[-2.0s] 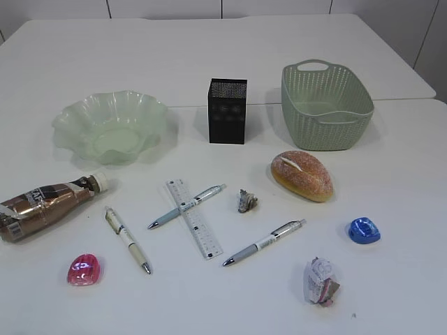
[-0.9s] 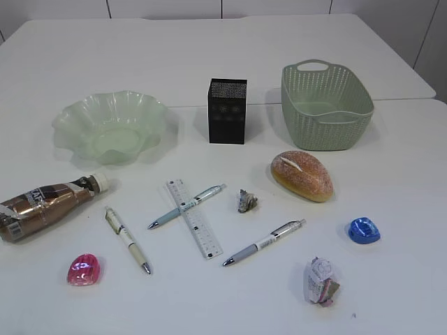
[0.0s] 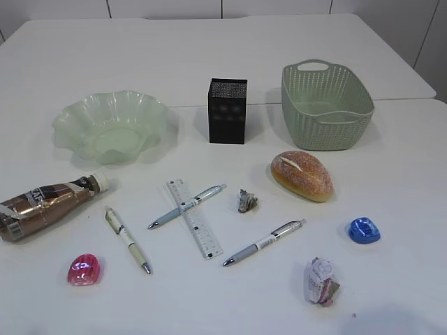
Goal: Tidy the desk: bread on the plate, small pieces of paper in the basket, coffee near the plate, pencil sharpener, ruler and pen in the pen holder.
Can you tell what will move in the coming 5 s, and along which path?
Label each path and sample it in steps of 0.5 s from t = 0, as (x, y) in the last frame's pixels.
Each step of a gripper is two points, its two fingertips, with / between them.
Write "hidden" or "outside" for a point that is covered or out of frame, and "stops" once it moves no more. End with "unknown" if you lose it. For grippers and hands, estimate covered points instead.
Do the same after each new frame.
sugared bread roll: (302, 176) (302, 176) (302, 176) (302, 176) (302, 176) (302, 176) (302, 176) (300, 176) (293, 177) stops
robot's right gripper: outside outside (351, 135)/(388, 124) (327, 124)/(356, 108) (300, 142)/(324, 127) (302, 163)/(324, 147) (302, 169)/(324, 153) (302, 183)/(323, 167) (298, 186)/(318, 171) (290, 182)/(314, 170) (288, 180)/(313, 168)

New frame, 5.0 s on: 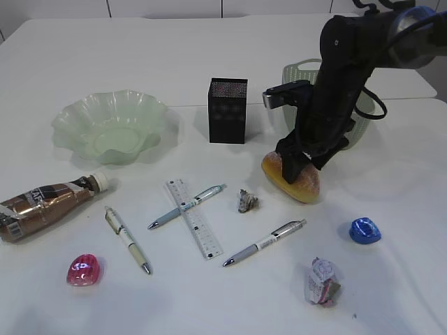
sugared bread roll: (291, 177) (288, 179) (287, 179) (289, 182) (285, 173) (284, 141) (271, 74) (235, 31) (214, 22) (204, 21) (203, 21)
robot's left gripper: outside outside outside outside outside outside outside outside outside (29, 6)/outside outside
robot's right gripper: (288, 180)/(313, 168) (285, 183)/(310, 172) (282, 188)/(306, 178) (289, 189)/(303, 183) (283, 178)/(297, 174) (280, 147)/(295, 144) (273, 80)/(290, 79) (236, 32)/(250, 32) (215, 38)/(226, 41) (206, 22)/(217, 28) (206, 22)/(217, 28)

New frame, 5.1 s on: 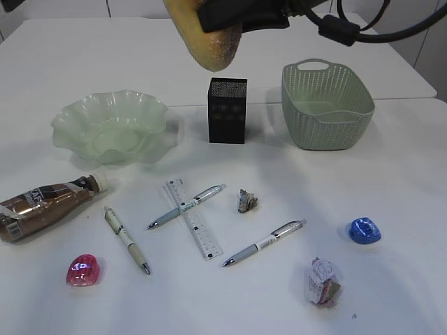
sugared bread roll: (203, 21) (204, 20) (226, 13) (220, 14) (219, 14) (219, 15) (219, 16) stops
robot's right gripper: (206, 22)/(217, 28) (206, 21)/(217, 27) (227, 15)/(237, 21) (220, 17)/(230, 23) (219, 17)/(229, 23) (219, 18)/(230, 24) (220, 19)/(231, 25) (220, 19)/(231, 25) (218, 19)/(233, 28) (214, 16)/(237, 31) (214, 14)/(237, 32)

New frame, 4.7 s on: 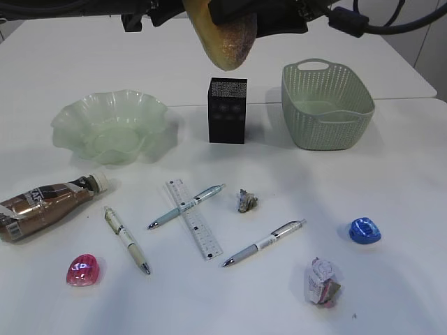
robot's right gripper: (214, 15)/(237, 32) (214, 15)/(237, 32) (214, 16)/(241, 38) (215, 17)/(240, 37) (223, 15)/(248, 34) (219, 3)/(245, 26) (217, 0)/(246, 27) outside/(246, 28) (220, 7)/(251, 34) (222, 8)/(251, 34) outside

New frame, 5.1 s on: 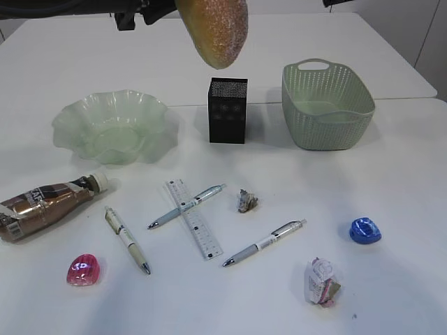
sugared bread roll: (212, 18) (140, 38) (80, 59) (83, 99) (78, 108) (82, 110) (88, 117) (105, 121) (123, 123) (131, 124) (131, 124)
robot's left gripper: outside (147, 5)/outside (82, 31)/(97, 27) (86, 76)/(101, 73) (80, 81)/(96, 78) (87, 87)/(103, 84) (88, 90)/(110, 86) (88, 94)/(114, 87) (102, 96)/(126, 83) (126, 62)/(152, 58) (141, 40)/(168, 48)
robot's right gripper: outside (319, 5)/(345, 17) (319, 6)/(346, 18) (319, 6)/(346, 18) (319, 6)/(346, 18) (320, 6)/(347, 18) stops

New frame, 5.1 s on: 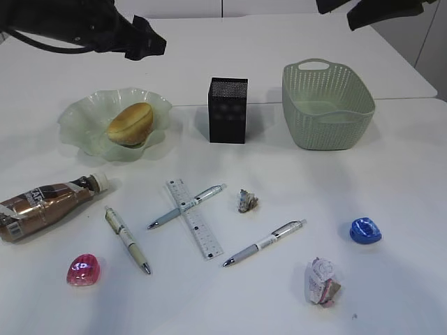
robot's left gripper: (145, 38)/(170, 46) (148, 38)/(168, 62) (142, 60)/(170, 74) (108, 120)/(146, 118) (69, 131)/(108, 135) (73, 129)/(108, 132) (64, 112)/(101, 113) (18, 118)/(57, 121) outside outside outside
robot's right gripper: (320, 6)/(347, 22) (320, 6)/(347, 22) (335, 23)/(365, 35) (341, 28)/(372, 39) (366, 36)/(402, 43) (387, 82)/(426, 89) (404, 115)/(445, 122) (395, 184)/(438, 190) (369, 242)/(414, 247) (342, 258)/(386, 262) (320, 274)/(362, 275)

